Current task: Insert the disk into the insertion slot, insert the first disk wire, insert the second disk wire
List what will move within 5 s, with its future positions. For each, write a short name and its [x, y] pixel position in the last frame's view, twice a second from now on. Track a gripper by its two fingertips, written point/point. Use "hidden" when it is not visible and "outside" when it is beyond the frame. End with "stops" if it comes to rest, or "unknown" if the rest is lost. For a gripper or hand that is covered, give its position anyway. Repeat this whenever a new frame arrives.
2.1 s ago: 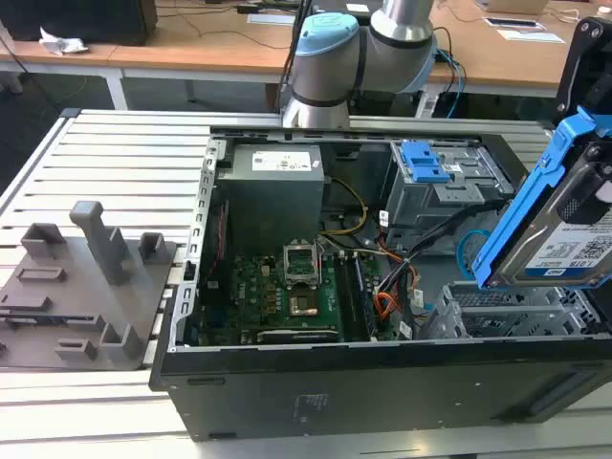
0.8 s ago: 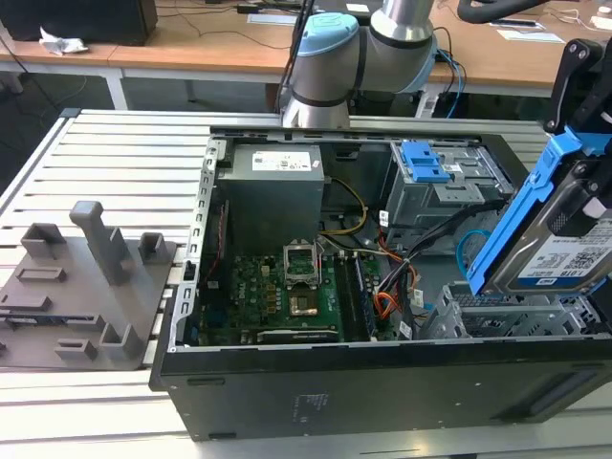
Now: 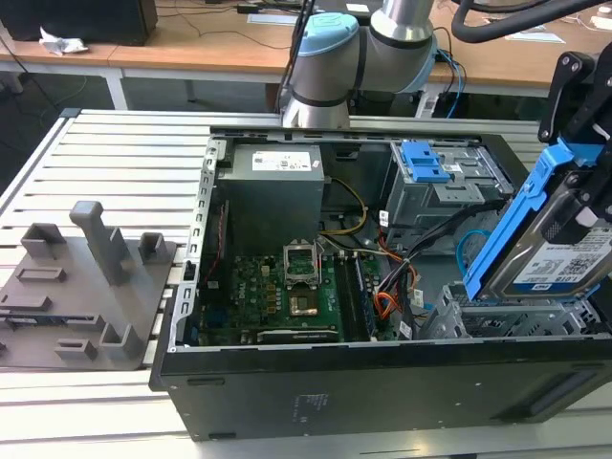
hard disk in blue caddy: [567, 229] [559, 221] [551, 213] [550, 223] [548, 232] [546, 241] [542, 248] [539, 253] [535, 258] [531, 263] [527, 268]
gripper: [541, 209]/[558, 235] [535, 209]/[552, 234] [522, 194]/[538, 216] [522, 203]/[537, 226] [520, 214]/[535, 237] [520, 223]/[535, 246] [516, 229]/[531, 252] [513, 234]/[527, 257] [510, 239]/[523, 262] [507, 244]/[519, 267] [501, 252]/[514, 275]

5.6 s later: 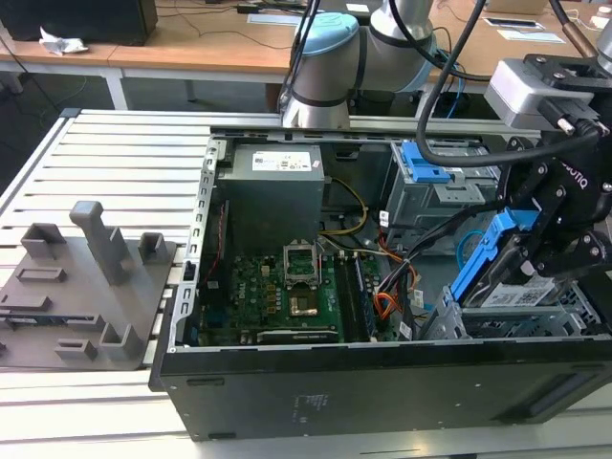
hard disk in blue caddy: [522, 273] [509, 293] [496, 313] [489, 325] stops
gripper: [501, 253]/[513, 276] [499, 249]/[515, 279] [501, 254]/[512, 275] [506, 264]/[506, 265] [513, 264]/[513, 264] [518, 269]/[518, 269] [511, 278]/[512, 279] [513, 280]/[513, 280] [513, 280]/[513, 280] [513, 280]/[513, 280] [510, 274]/[517, 286]

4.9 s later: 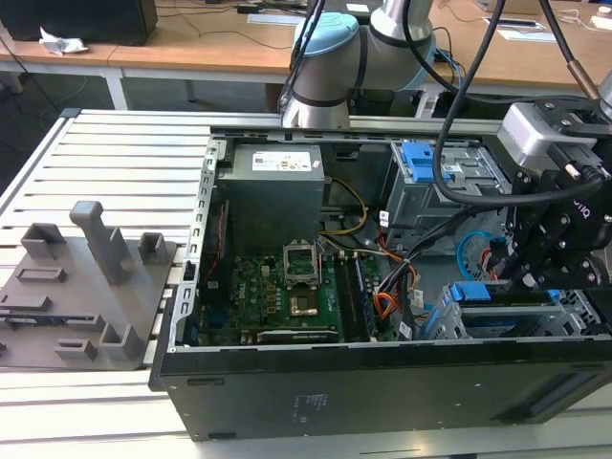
gripper: [512, 277]/[515, 284] [508, 269]/[520, 291] [519, 269]/[532, 291] [528, 260]/[541, 282] [517, 242]/[530, 262] [510, 242]/[522, 262] [508, 246]/[519, 265] [513, 237]/[525, 257] [509, 234]/[520, 254] [503, 239]/[513, 258] [502, 241]/[512, 260]

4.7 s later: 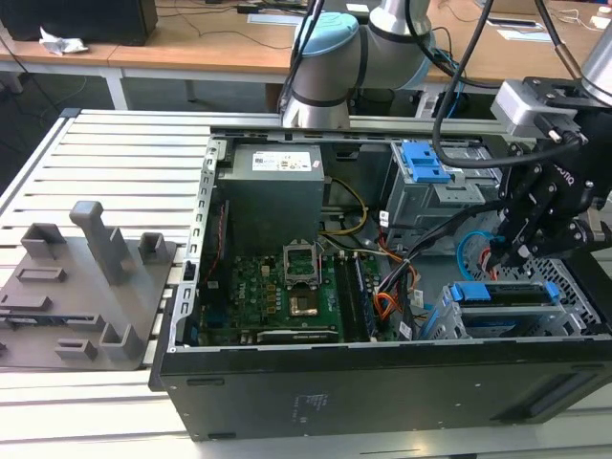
red and orange power cable with black plug: [491, 260] [493, 260] [495, 260] [497, 259] [499, 259] [501, 260] [504, 264] [506, 269] [511, 273] stops
gripper: [502, 240]/[512, 259] [503, 244]/[510, 257] [505, 248]/[508, 253] [512, 247]/[515, 253] [518, 246]/[521, 252] [520, 249]/[523, 254] [523, 255]/[527, 261] [528, 262]/[531, 268] [532, 270]/[536, 276] stops

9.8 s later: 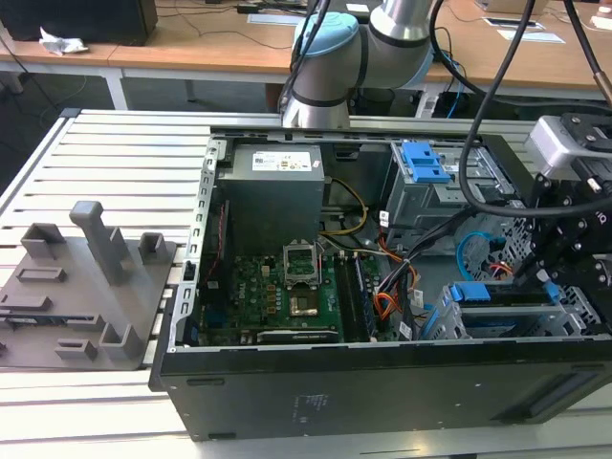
gripper: [526, 272]/[529, 279] [526, 273]/[529, 280] [525, 275]/[528, 281] [525, 277]/[528, 283] [525, 279]/[528, 285] [524, 279]/[528, 287] [532, 265]/[538, 278] [547, 250]/[548, 251] [539, 245]/[539, 246] [539, 245]/[539, 246] [535, 240]/[542, 251]

